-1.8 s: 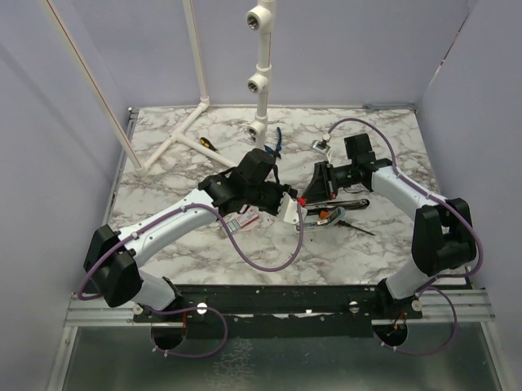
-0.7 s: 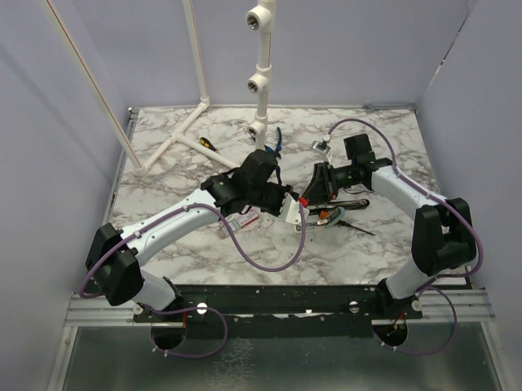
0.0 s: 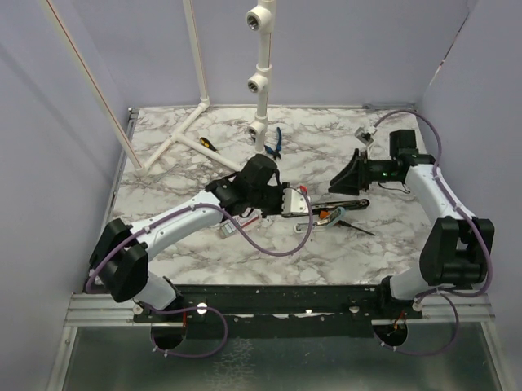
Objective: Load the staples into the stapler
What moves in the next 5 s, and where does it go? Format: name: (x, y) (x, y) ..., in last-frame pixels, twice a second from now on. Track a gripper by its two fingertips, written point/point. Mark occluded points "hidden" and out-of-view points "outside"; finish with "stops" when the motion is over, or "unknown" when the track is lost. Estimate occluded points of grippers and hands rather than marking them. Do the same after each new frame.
robot's right gripper: (328, 189)/(329, 183) (334, 196)/(338, 186) (337, 195)/(342, 185) (342, 195)/(348, 185) (343, 196)/(349, 186) (344, 197)/(350, 187) (343, 199)/(349, 189) stops

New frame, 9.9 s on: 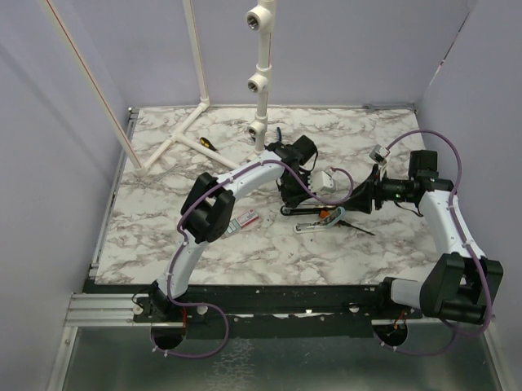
black stapler: (325, 207) (325, 207) (325, 207) (325, 207) (325, 207) (325, 207) (325, 207) (325, 206) (325, 204) (322, 201) (315, 200)
robot's right gripper: (344, 203)/(349, 194) (344, 203)/(349, 194) (346, 200)/(352, 191) (356, 196)/(367, 184) (361, 207)/(368, 192) (364, 214)/(366, 200) (363, 211)/(364, 202) (363, 208)/(364, 201) (362, 200)/(363, 193) (357, 192)/(358, 185) (333, 183)/(334, 176)

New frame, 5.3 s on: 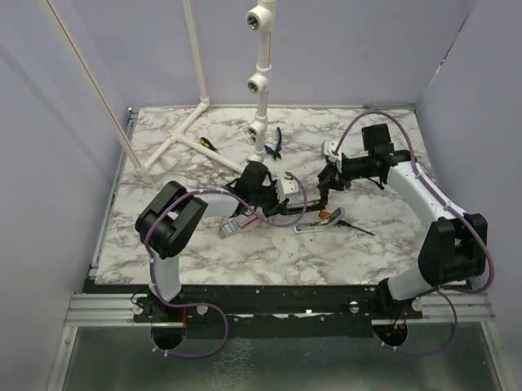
robot's right gripper: (318, 185)/(318, 178) (309, 188)/(309, 182) (303, 188)/(303, 184) (300, 188)/(300, 185) (294, 192)/(294, 189) (291, 195)/(291, 192) (291, 198)/(291, 195) (300, 201)/(302, 188) (307, 210)/(308, 187) (296, 208)/(295, 192) (298, 202)/(298, 196)

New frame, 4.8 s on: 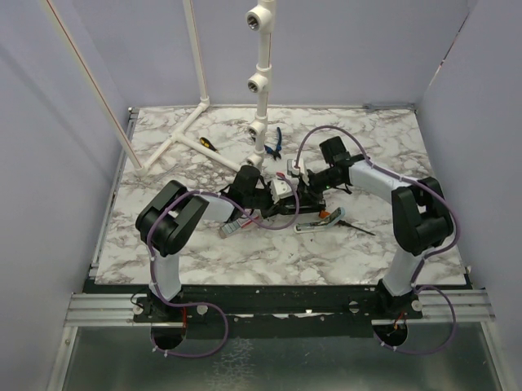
black stapler: (303, 206) (306, 205) (315, 201) (319, 200) (317, 195) stops
robot's left gripper: (287, 206)/(288, 210) (287, 207)/(288, 210) (286, 207)/(288, 210) (285, 206)/(286, 209) (285, 203)/(286, 207) (285, 202)/(287, 206) (282, 202)/(287, 212) (285, 195)/(289, 208) (296, 188)/(298, 196) (295, 197)/(296, 201) (296, 197)/(298, 201)
robot's right gripper: (295, 204)/(295, 197) (312, 198)/(312, 192) (338, 191)/(339, 185) (351, 192)/(352, 189) (350, 194)/(353, 186) (346, 192)/(353, 180) (341, 190)/(349, 176) (341, 189)/(350, 176) (338, 182)/(347, 171) stops

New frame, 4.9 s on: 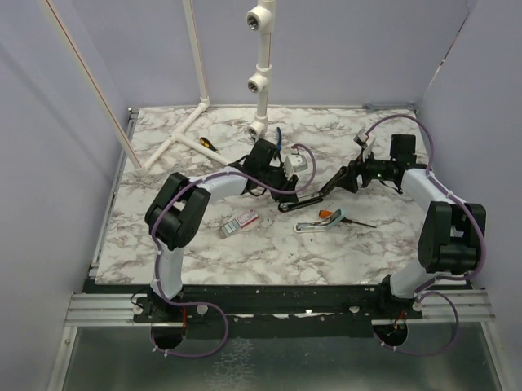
robot's right gripper: (335, 183)/(345, 171) (336, 183)/(345, 172) (336, 183)/(345, 172) (336, 184)/(345, 173) (336, 184)/(345, 173) (336, 185)/(345, 174) (336, 185)/(345, 174) (336, 186)/(344, 175) (336, 186)/(344, 175) (337, 181)/(348, 168) (343, 174)/(354, 158)

